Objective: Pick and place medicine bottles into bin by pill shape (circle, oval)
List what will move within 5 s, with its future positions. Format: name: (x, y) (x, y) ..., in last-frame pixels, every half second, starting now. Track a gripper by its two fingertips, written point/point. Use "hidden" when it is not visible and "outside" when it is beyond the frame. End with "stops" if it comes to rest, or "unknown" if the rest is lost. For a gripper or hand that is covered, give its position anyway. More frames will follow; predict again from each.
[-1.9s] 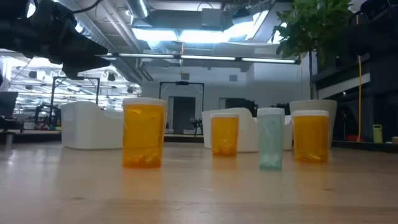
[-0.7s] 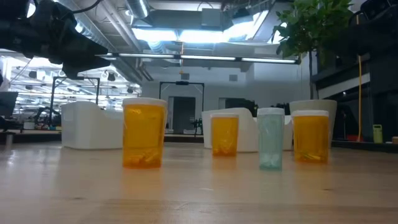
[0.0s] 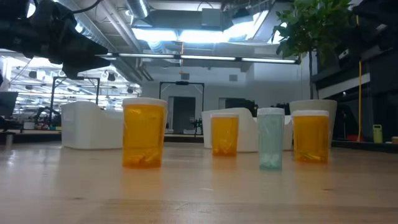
robot's right gripper: (359, 8)/(337, 27) (337, 19)/(323, 33) (321, 13)/(314, 25) (322, 12)/(315, 26) outside/(316, 9) (356, 36)/(355, 48) outside outside outside outside outside

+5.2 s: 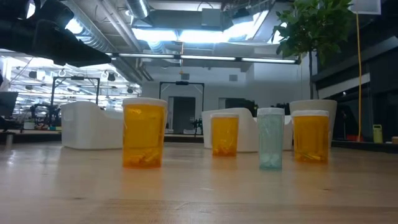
pink pill bottle: hidden hidden hidden hidden hidden hidden (368, 70) (254, 63) hidden hidden hidden
robot's right gripper: outside outside outside outside outside outside (358, 46)/(354, 53) (258, 57)/(258, 63) (258, 114)/(260, 115) (266, 123)/(268, 123) (264, 123)/(267, 123)

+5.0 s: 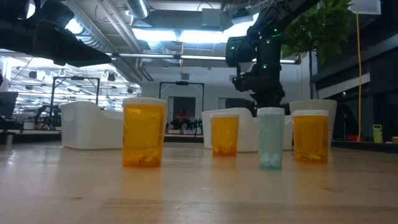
robot's right gripper: (264, 123)/(267, 123) (264, 123)/(267, 123) (263, 122)/(267, 123) (262, 122)/(267, 123) (255, 111)/(260, 111) (297, 90)/(297, 90) (350, 66)/(347, 68) outside outside outside outside

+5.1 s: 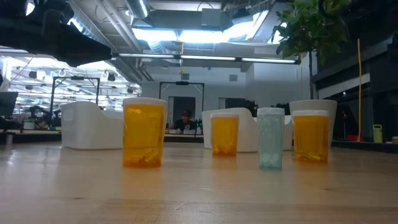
robot's left gripper: (112, 57)/(112, 51) (112, 57)/(111, 51) (112, 57)/(111, 52) (112, 57)/(111, 52) (112, 57)/(111, 52) (112, 58)/(111, 52) (112, 58)/(111, 53) (112, 59)/(111, 54) (112, 59)/(111, 54) (113, 43)/(107, 34) (119, 28)/(109, 18)
robot's right gripper: outside outside outside outside outside outside outside (373, 102)/outside (363, 101)/(388, 116) (360, 100)/(385, 115) (359, 100)/(383, 115)

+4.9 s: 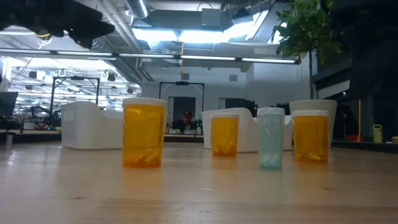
robot's left gripper: (115, 29)/(104, 18) (120, 29)/(111, 18) (134, 10)/outside (188, 6)/outside (239, 51)/(243, 38) (259, 64)/(268, 48) (283, 92)/(299, 80) (273, 105)/(289, 99) (277, 108)/(294, 102) (274, 110)/(291, 105) (269, 113)/(285, 110)
robot's right gripper: (358, 100)/(383, 115) (370, 66)/(394, 90) (339, 49)/(356, 72) (344, 58)/(361, 77) outside outside outside outside stops

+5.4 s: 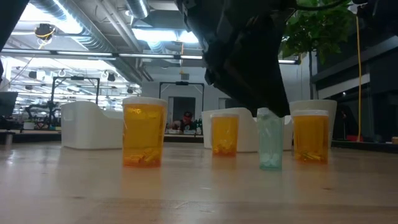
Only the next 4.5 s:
robot's left gripper: (269, 117)/(286, 115) (271, 72)/(286, 62) (157, 51)/(151, 43) (142, 38)/(130, 22) (169, 49)/(167, 41) (150, 92)/(134, 89) (152, 91)/(132, 82) (164, 88)/(148, 77) (161, 103)/(145, 101) (151, 127)/(133, 134)

